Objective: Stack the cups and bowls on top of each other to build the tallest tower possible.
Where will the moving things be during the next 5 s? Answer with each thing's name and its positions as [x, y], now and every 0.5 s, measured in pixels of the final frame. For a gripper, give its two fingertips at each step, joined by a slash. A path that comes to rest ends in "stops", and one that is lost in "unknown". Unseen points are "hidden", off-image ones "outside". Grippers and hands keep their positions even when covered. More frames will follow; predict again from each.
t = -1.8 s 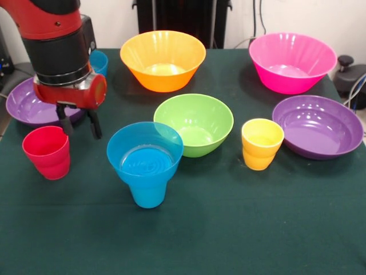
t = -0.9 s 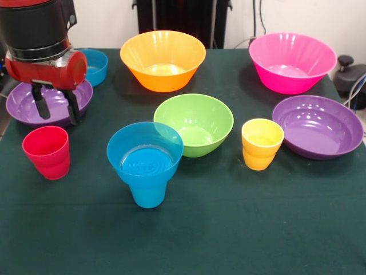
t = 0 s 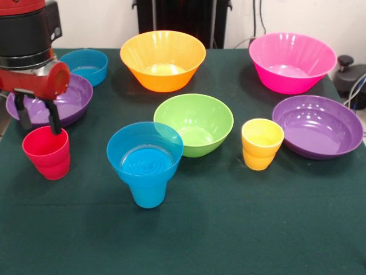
red plastic cup: [48, 152] [48, 152] [48, 152] [48, 152] [48, 152] [48, 152] [48, 152] [49, 151] [46, 147] [53, 146] [59, 142]
robot gripper: [27, 128]/[57, 133] [18, 134]/[46, 140] [35, 135]/[62, 140] [43, 136]/[71, 140] [44, 136]/[71, 140] [50, 143]/[78, 147] [56, 150]/[85, 154] [61, 151]/[83, 155] [61, 151]/[69, 154] [69, 151]/[77, 153] [76, 147]/[85, 149]

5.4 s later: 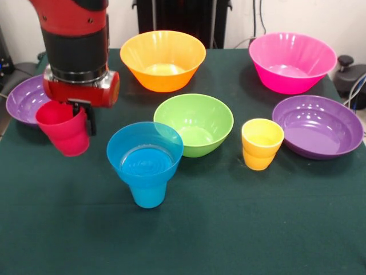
red plastic cup: [63, 128] [48, 106] [39, 79] [56, 61] [88, 57] [111, 61] [126, 75] [139, 96] [145, 111] [147, 122] [142, 123]
robot gripper: [82, 133]/[92, 135] [68, 114]/[79, 117] [61, 91]/[74, 94] [78, 74]/[92, 76] [110, 70]/[124, 73] [133, 74]/[147, 76] [147, 86]/[160, 87] [158, 105]/[169, 107] [162, 120]/[174, 121] [164, 130]/[175, 132] [158, 132]/[169, 133]

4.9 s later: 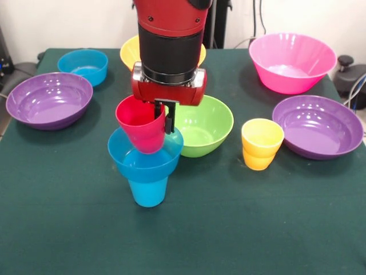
red plastic cup: [142, 123] [140, 123] [138, 131] [137, 142] [137, 143] [133, 143] [128, 143] [132, 143] [141, 143] [140, 142] [137, 141]
robot gripper: [158, 132]/[169, 133] [156, 132]/[167, 133] [154, 139]/[165, 141] [153, 150]/[165, 152] [153, 151]/[165, 153] [150, 153]/[161, 154] [144, 153]/[156, 155] [148, 152]/[160, 154] [158, 151]/[169, 153] [156, 152]/[168, 153] [153, 151]/[164, 153]

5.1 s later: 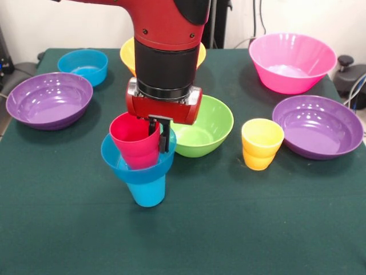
robot gripper: [152, 151]/[164, 152] [156, 151]/[167, 152] [157, 150]/[168, 152] [152, 149]/[164, 151] [144, 149]/[168, 152] [142, 149]/[176, 153] [142, 149]/[176, 153] [142, 148]/[177, 152] [148, 146]/[183, 150] [153, 134]/[189, 140] [142, 106]/[182, 113]

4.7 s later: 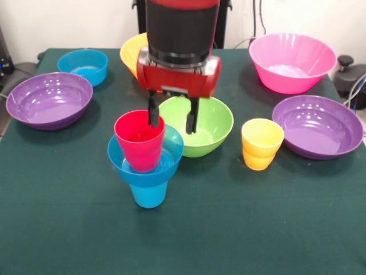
robot gripper: [154, 127]/[190, 133] [134, 92]/[176, 100] [116, 49]/[159, 58] [103, 1]/[143, 9] outside outside outside [97, 0]/[123, 1] [106, 15]/[130, 19] [117, 27]/[140, 32] [123, 30]/[144, 33]

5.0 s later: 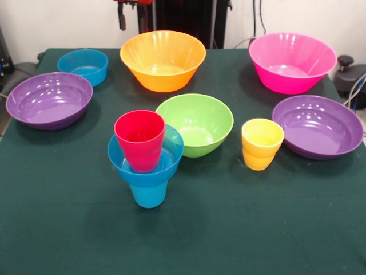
translucent blue bowl: [83, 68] [83, 68] [83, 68] [83, 68] [83, 68] [83, 68] [83, 68] [83, 68] [83, 68] [87, 68] [90, 67]
robot gripper: [123, 30]/[144, 33] [120, 29]/[141, 32] [114, 33]/[134, 34] [114, 41]/[134, 41] [115, 47]/[135, 47] [112, 45]/[132, 44] [104, 43]/[125, 42] [94, 49]/[116, 49] [91, 62]/[112, 61] [99, 64]/[120, 63] [103, 63]/[123, 63]

